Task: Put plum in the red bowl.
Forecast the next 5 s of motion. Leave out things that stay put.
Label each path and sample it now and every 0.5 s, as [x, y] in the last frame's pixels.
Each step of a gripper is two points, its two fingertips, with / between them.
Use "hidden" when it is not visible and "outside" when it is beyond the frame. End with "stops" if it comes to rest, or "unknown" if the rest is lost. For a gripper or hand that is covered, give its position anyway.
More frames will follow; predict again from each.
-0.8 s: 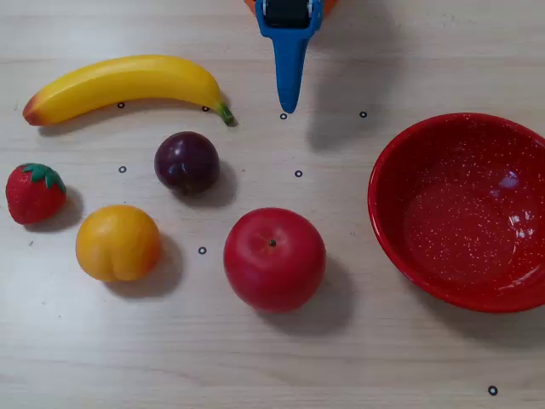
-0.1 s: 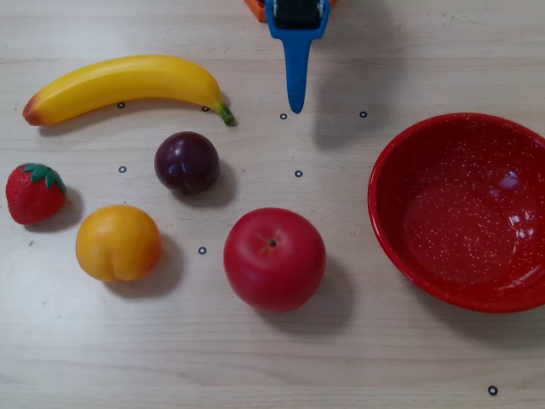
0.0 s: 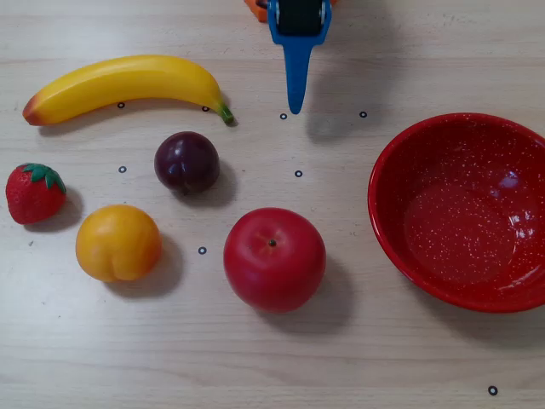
blue robot gripper: [295, 107]/[295, 113] [256, 89]/[254, 96] [217, 78]/[212, 98] [184, 92]/[175, 165] [174, 102]/[165, 196] [179, 112]/[177, 210] [180, 121]/[180, 223] [182, 130]/[184, 237] [182, 132]/[185, 238] [182, 132]/[187, 233] [183, 132]/[192, 216]

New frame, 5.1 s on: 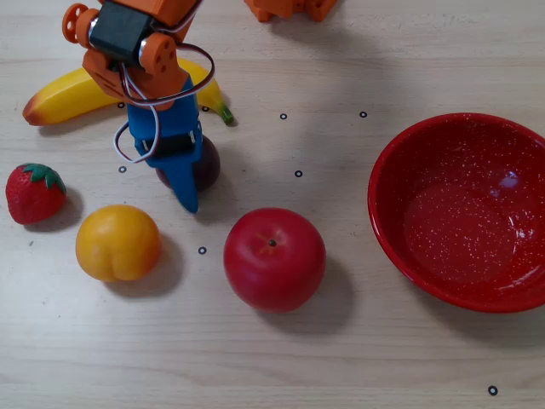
dark purple plum: [187, 163] [192, 157] [180, 130] [275, 105] [412, 106] [454, 178] [483, 234] [496, 233] [467, 215] [439, 198] [436, 199]
blue robot gripper: [183, 132]/[193, 212] [186, 129]/[198, 202] [176, 100]/[181, 180] [270, 83]/[281, 157] [389, 103]/[441, 157] [421, 132]/[516, 184] [422, 131]/[493, 176] [398, 121]/[435, 151] [340, 115]/[359, 135] [283, 109]/[283, 118] [284, 108]/[284, 116]

